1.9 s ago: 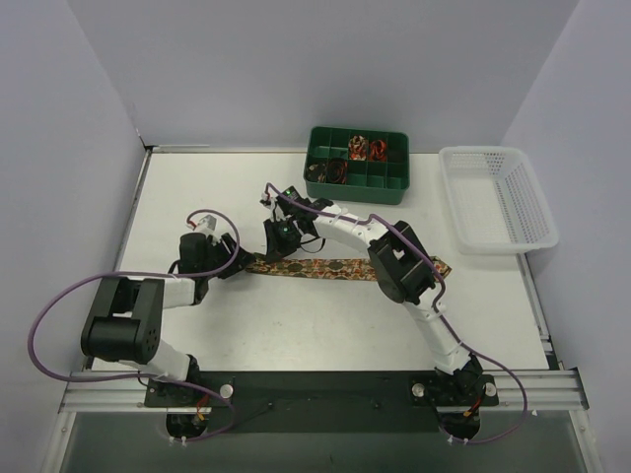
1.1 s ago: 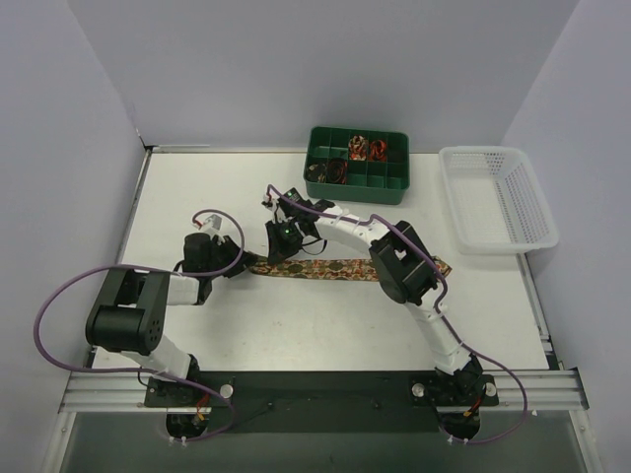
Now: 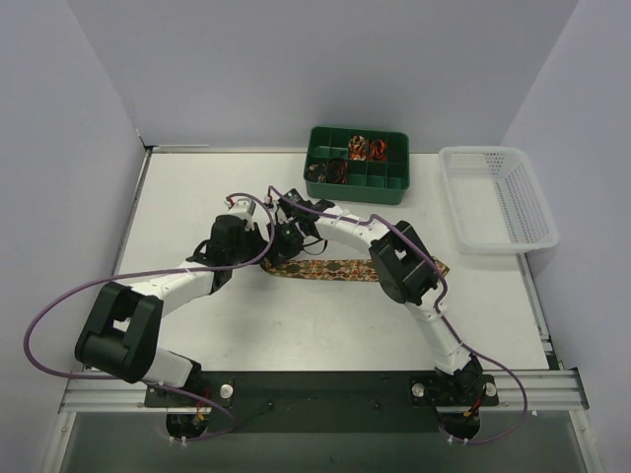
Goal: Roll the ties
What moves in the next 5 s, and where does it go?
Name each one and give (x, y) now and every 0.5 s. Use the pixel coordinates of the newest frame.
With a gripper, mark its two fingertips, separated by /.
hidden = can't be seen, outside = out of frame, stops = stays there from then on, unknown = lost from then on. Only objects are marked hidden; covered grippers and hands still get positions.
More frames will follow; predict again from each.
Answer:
left gripper: (266, 260)/(269, 256) (262, 261)/(265, 257) (253, 267)/(256, 265) (259, 273)/(263, 271) (264, 276)/(267, 273) (269, 278)/(271, 274) (274, 280)/(276, 275) (273, 281)/(277, 273) (271, 279)/(279, 267) (258, 265)/(272, 255) (256, 277)/(271, 263)
right gripper: (270, 264)/(273, 262) (278, 259)/(281, 257) (302, 239)/(305, 237) (313, 238)/(316, 236) (316, 237)/(319, 236) (316, 237)/(319, 236) (316, 237)/(319, 236) (314, 239)/(317, 237) (308, 243)/(311, 241) (288, 255)/(291, 253) (278, 269)/(281, 267)

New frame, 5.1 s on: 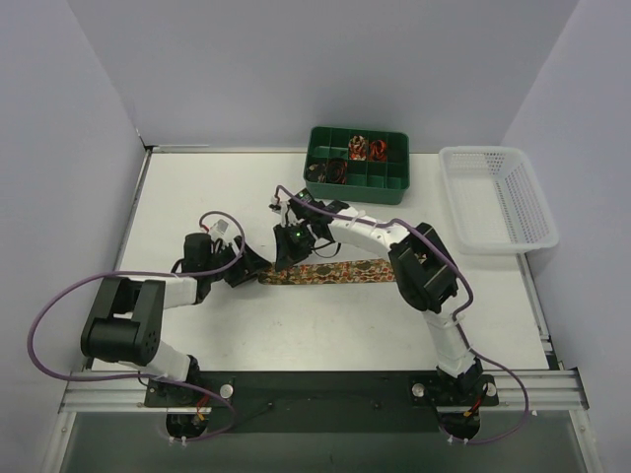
orange and green patterned tie: (348, 272) (348, 272) (348, 272) (345, 271) (340, 271) (338, 271) (338, 271) (339, 271) (341, 272) (338, 271) (330, 269)
left gripper: (255, 279)/(271, 264) (259, 278)/(272, 266) (266, 276)/(273, 268) (268, 274)/(271, 269) (264, 272)/(267, 267) (262, 271)/(265, 266) (263, 270)/(266, 265) (266, 267)/(269, 263) (273, 264)/(277, 260) (266, 264)/(271, 261) (257, 264)/(262, 262)
right gripper: (276, 271)/(279, 269) (280, 275)/(283, 273) (281, 275)/(284, 273) (286, 274)/(289, 272) (288, 275)/(291, 273) (285, 275)/(288, 273) (281, 273)/(284, 271) (280, 273)/(283, 271) (279, 272)/(282, 270) (282, 264)/(285, 262) (298, 255)/(300, 253)

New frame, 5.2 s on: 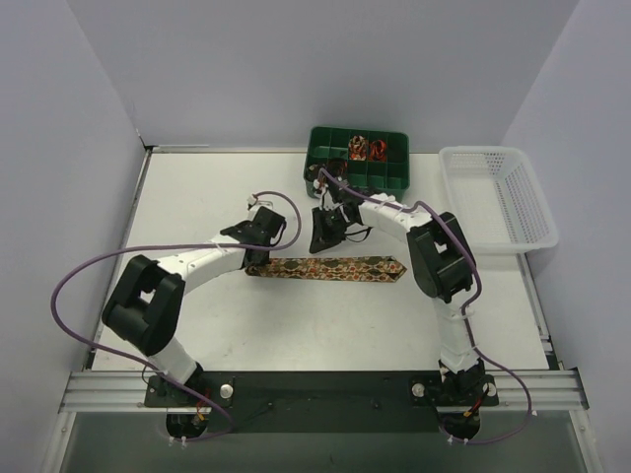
orange and green patterned tie: (326, 268) (337, 270) (341, 271) stops
left gripper: (255, 265)/(260, 263) (270, 267)/(274, 264) (278, 269)/(281, 265) (283, 271)/(286, 264) (280, 269)/(288, 258) (275, 256)/(291, 249) (266, 261)/(283, 252) (268, 266)/(283, 256) (280, 265)/(285, 259) stops
right gripper: (310, 253)/(313, 251) (313, 248)/(316, 246) (313, 248)/(316, 246) (314, 248)/(317, 246) (312, 249)/(315, 247) (306, 252)/(309, 250) (294, 262)/(297, 260) (287, 268)/(290, 266) (288, 268)/(291, 266) (292, 266)/(295, 264) (296, 265)/(299, 263)

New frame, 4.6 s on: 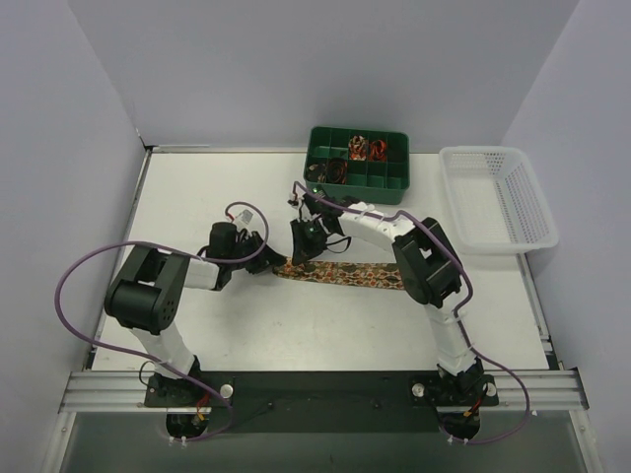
orange and green patterned tie: (343, 273) (343, 273) (345, 273) (344, 275) (339, 276) (330, 274) stops
left gripper: (283, 264)/(286, 259) (276, 266)/(287, 256) (279, 267)/(286, 259) (281, 266)/(284, 262) (275, 265)/(278, 260) (268, 263)/(271, 258) (269, 263)/(272, 258) (272, 258)/(275, 253) (281, 259)/(285, 254) (281, 262)/(286, 259) (274, 266)/(279, 263)
right gripper: (293, 265)/(296, 263) (297, 265)/(300, 263) (297, 266)/(300, 264) (296, 267)/(299, 265) (295, 268)/(298, 266) (293, 270)/(296, 268) (288, 271)/(291, 269) (286, 272)/(289, 270) (286, 272)/(289, 270) (292, 267)/(295, 265) (311, 251)/(314, 249)

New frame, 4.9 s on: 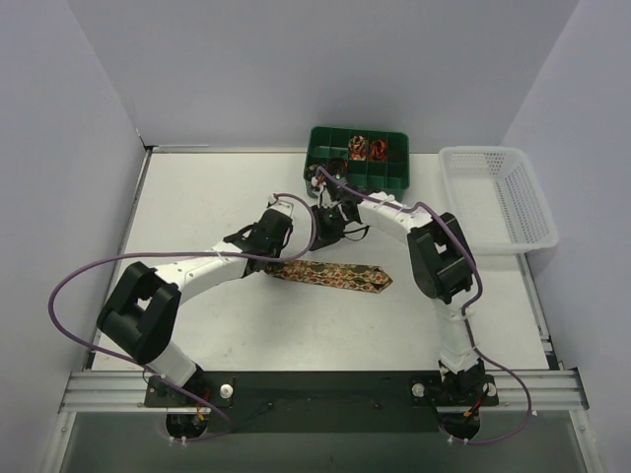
left gripper: (273, 265)/(278, 262) (279, 272)/(283, 268) (292, 275)/(295, 270) (291, 277)/(296, 268) (290, 274)/(299, 264) (278, 265)/(297, 257) (263, 266)/(283, 255) (276, 273)/(291, 261) (287, 270)/(293, 264) (287, 267)/(290, 262) (284, 266)/(287, 261)
right gripper: (310, 250)/(313, 248) (320, 254)/(323, 252) (324, 255)/(327, 253) (324, 255)/(327, 253) (320, 254)/(323, 252) (305, 257)/(308, 256) (294, 268)/(296, 266) (296, 271)/(298, 269) (298, 270)/(301, 268) (304, 264)/(307, 262) (305, 264)/(308, 262)

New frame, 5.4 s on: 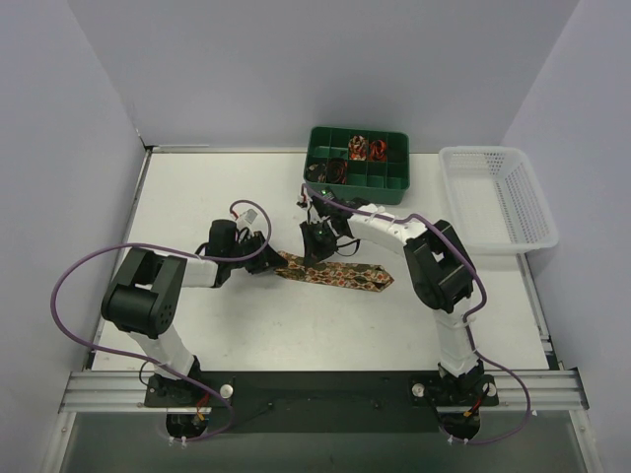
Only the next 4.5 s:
orange and green patterned tie: (331, 273) (330, 273) (327, 273) (320, 271) (316, 269) (316, 269) (310, 266) (298, 261) (289, 261) (293, 264)
left gripper: (284, 266)/(287, 261) (283, 266)/(286, 261) (280, 264)/(283, 259) (274, 260)/(277, 255) (272, 257)/(276, 252) (277, 256)/(281, 251) (271, 255)/(276, 251) (261, 255)/(266, 252) (257, 257)/(262, 254) (271, 261)/(275, 257)
right gripper: (305, 266)/(308, 264) (307, 267)/(310, 265) (303, 270)/(305, 268) (294, 269)/(297, 267) (289, 266)/(292, 264) (287, 264)/(290, 262) (296, 258)/(299, 256) (310, 248)/(313, 246) (314, 253)/(317, 251) (314, 253)/(317, 251)

